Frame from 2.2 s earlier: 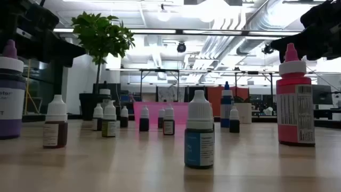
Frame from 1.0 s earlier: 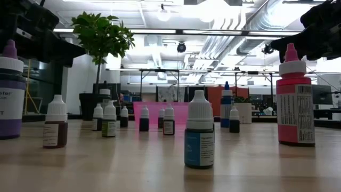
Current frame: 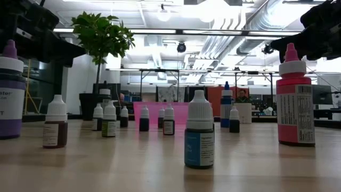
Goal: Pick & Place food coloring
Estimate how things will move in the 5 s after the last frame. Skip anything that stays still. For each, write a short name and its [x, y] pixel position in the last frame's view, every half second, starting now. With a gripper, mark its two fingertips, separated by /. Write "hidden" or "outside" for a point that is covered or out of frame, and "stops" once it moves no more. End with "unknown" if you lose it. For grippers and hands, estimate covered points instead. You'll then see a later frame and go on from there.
right gripper: [271, 44]/[272, 46] [271, 44]/[272, 46] [271, 44]/[272, 46] [271, 44]/[272, 46] [271, 44]/[272, 46] [270, 38]/[272, 40] [251, 37]/[253, 38] [228, 41]/[230, 42] [226, 58]/[229, 61] [228, 79]/[234, 83] [232, 98]/[238, 102]

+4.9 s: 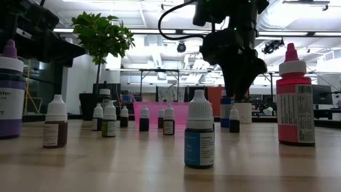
small dark dropper bottle: [234, 120] [234, 120] [234, 120] [234, 120] [234, 120] [234, 120] [234, 120] [229, 110] [217, 84] [204, 58] [194, 46]
right gripper: [230, 96]/[238, 101] [238, 107]/[236, 106] [235, 108]/[230, 109] [237, 110]/[227, 111] [238, 116]/[228, 115] [238, 121]/[229, 118] [237, 120]/[230, 118] [232, 108]/[226, 107] [219, 81]/[214, 81] [207, 53]/[203, 54] [193, 42]/[198, 43]

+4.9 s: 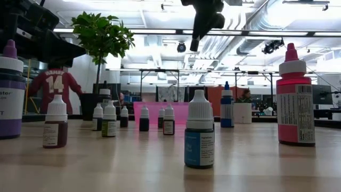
small dark dropper bottle: [196, 43] [189, 60] [181, 84] [186, 102] hidden hidden hidden hidden hidden hidden hidden
right gripper: [194, 38]/[200, 39] [189, 59]/[191, 59] [180, 83]/[183, 83] [186, 104]/[189, 104] [187, 111]/[191, 111] [187, 111]/[193, 111] [187, 110]/[195, 110] [190, 101]/[198, 102] [184, 60]/[189, 62] [199, 36]/[199, 34] [199, 32]/[197, 30]

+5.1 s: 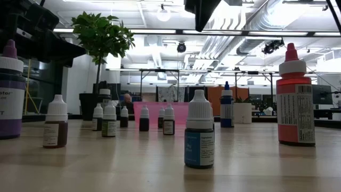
small bottle with sky blue label: [199, 131] [199, 131] [199, 131] [199, 131] [199, 131] [199, 131] [200, 131] [206, 130] [213, 130] [187, 53] [174, 12]
right gripper: [199, 31]/[197, 29] outside [182, 49]/[197, 61] [180, 77]/[209, 93] [176, 92]/[213, 109] [170, 104]/[215, 121] [170, 114]/[217, 130] [187, 121]/[221, 130] [201, 123]/[226, 127] [180, 48]/[200, 47] [170, 7]/[182, 11]

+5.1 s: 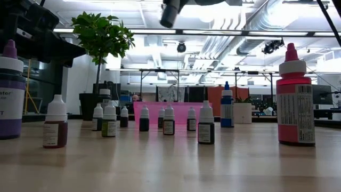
small bottle with sky blue label: [173, 7] [184, 42] [198, 59] [196, 80] [185, 95] [182, 104] hidden hidden hidden hidden hidden
right gripper: [168, 2]/[179, 7] [183, 38]/[188, 39] [197, 58]/[200, 57] [195, 78]/[198, 78] [183, 92]/[188, 93] [178, 101]/[186, 102] [179, 105]/[187, 107] [181, 109]/[189, 110] [182, 113]/[190, 113] stops

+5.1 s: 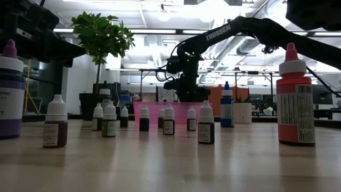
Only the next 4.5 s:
large blue food coloring bottle: [227, 107] [227, 107] [227, 107] [227, 107] [227, 107] [227, 107] [227, 107] [226, 106] [218, 106] [256, 119]
small bottle with white label: [192, 119] [192, 119] [192, 119] [192, 119] [192, 119] [192, 119] [192, 119] [192, 119] [192, 119] [174, 125]
right gripper: [182, 115]/[191, 115] [178, 98]/[187, 99] [175, 81]/[182, 83] [172, 64]/[177, 67] [169, 54]/[173, 57] [198, 53]/[200, 53] [222, 60]/[221, 58] [222, 93]/[220, 91] [202, 106]/[200, 104] [197, 115]/[194, 113]

